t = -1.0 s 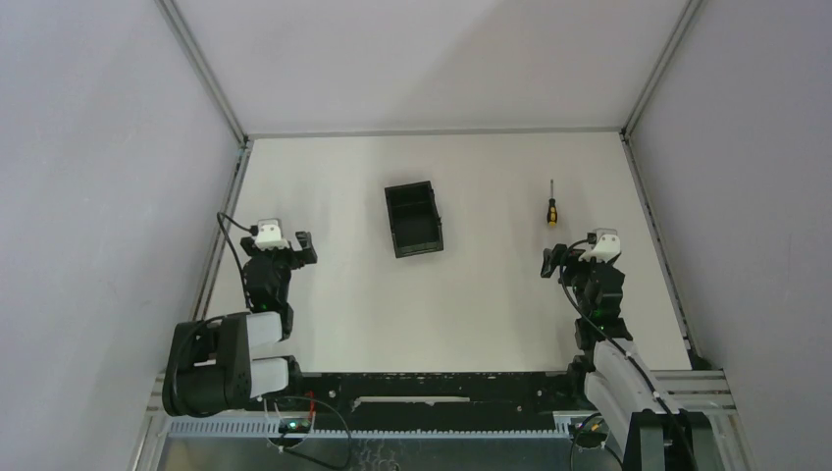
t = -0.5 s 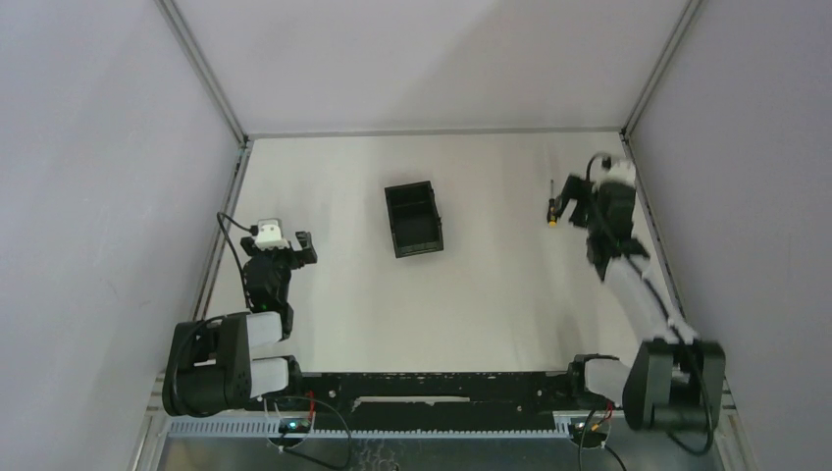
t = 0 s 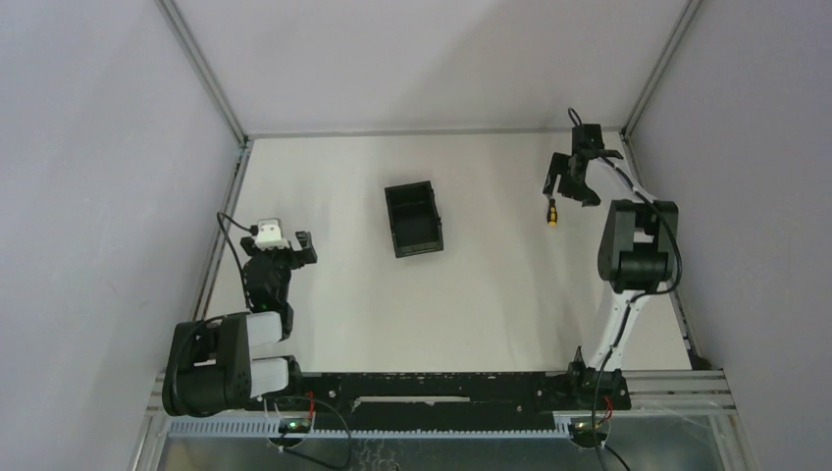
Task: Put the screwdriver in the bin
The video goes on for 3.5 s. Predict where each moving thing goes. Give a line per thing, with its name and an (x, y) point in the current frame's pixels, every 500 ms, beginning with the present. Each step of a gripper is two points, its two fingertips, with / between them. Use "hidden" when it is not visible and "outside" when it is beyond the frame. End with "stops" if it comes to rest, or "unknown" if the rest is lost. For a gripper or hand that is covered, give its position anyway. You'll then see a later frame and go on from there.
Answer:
black and yellow screwdriver: (553, 206) (554, 204) (536, 184) (473, 187) (422, 206) (416, 225) stops
right gripper: (546, 194)/(584, 206) (550, 216)/(559, 217) (532, 197)/(541, 197) (473, 202)/(481, 199) (426, 220)/(433, 215) (423, 231)/(434, 225) (430, 217)/(449, 210) (535, 204)/(555, 207)

